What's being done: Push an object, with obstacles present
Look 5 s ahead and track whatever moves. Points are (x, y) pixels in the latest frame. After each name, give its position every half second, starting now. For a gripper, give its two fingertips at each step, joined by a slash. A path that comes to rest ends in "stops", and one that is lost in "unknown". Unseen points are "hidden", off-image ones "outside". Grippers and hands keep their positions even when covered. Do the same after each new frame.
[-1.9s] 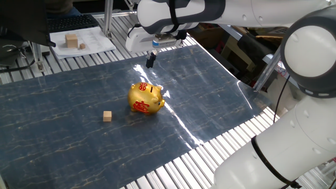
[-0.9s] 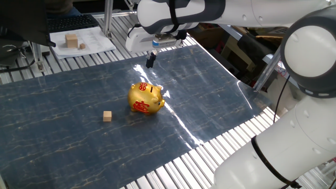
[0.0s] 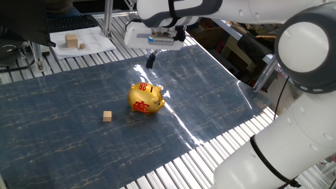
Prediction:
robot gripper: (148, 68)/(151, 68) (146, 69)/(149, 69) (142, 71)/(144, 72) (139, 73)/(142, 74) (138, 74)/(141, 74) (138, 74)/(141, 74) (135, 77)/(137, 77) (130, 80)/(133, 81) (125, 86)/(128, 86) (118, 96)/(121, 97) (112, 105)/(115, 106)

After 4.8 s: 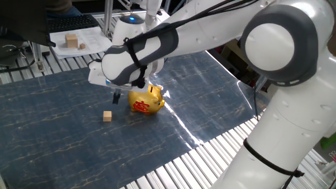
small wooden cube: (107, 116) (107, 116) (107, 116) (107, 116) (107, 116) (107, 115) (107, 111) (109, 106) (110, 104) stops
robot gripper: (113, 103)/(117, 103) (109, 109)/(112, 110) (105, 115)/(108, 116) (104, 119)/(107, 119) (104, 120)/(108, 121) (103, 117)/(106, 118) (102, 113)/(105, 113) (103, 106)/(106, 107) (105, 101)/(108, 102) (107, 99)/(110, 100) (107, 100)/(111, 101)

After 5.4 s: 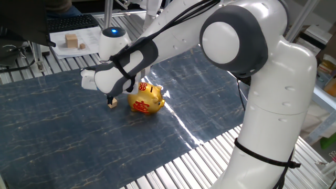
small wooden cube: (112, 103) (112, 103) (111, 102) (110, 100) (110, 98) (110, 98) (110, 98) (110, 98) (110, 98) (114, 96) (116, 94)
robot gripper: (108, 104)/(111, 104) (110, 107)/(113, 107) (111, 107)/(114, 107) (111, 102)/(114, 103) (112, 95)/(114, 96) (110, 93)/(113, 94) (104, 95)/(107, 96) (103, 100)/(106, 101) (104, 102)/(107, 103) (107, 99)/(110, 100) (108, 96)/(111, 97)

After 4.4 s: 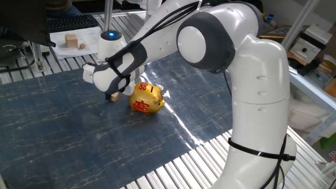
small wooden cube: (113, 97) (116, 95) (118, 93) (119, 92) (119, 92) (119, 92) (120, 92) (122, 91) (126, 90) (132, 88) (137, 85)
robot gripper: (107, 100)/(109, 101) (108, 97)/(111, 98) (110, 94)/(113, 94) (109, 92)/(112, 92) (108, 93)/(111, 92) (107, 93)/(111, 92) (108, 94)/(111, 93) (113, 95)/(116, 94) (118, 95)/(121, 93) (124, 92)/(127, 91) (129, 88)/(132, 87)

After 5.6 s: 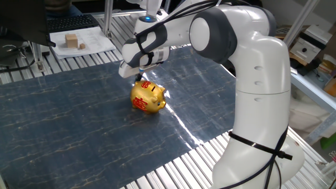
robot gripper: (136, 82)/(139, 81) (141, 81)/(143, 80) (145, 80)/(148, 79) (145, 78)/(148, 77) (143, 74)/(146, 73) (138, 72)/(141, 71) (131, 70)/(134, 70) (125, 72)/(128, 73) (121, 74)/(123, 75) stops

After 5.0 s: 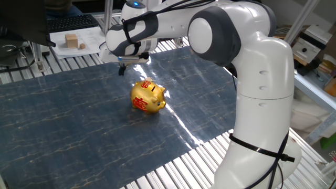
robot gripper: (119, 75)/(122, 75) (119, 75)/(122, 75) (117, 77)/(120, 77) (115, 79)/(118, 79) stops

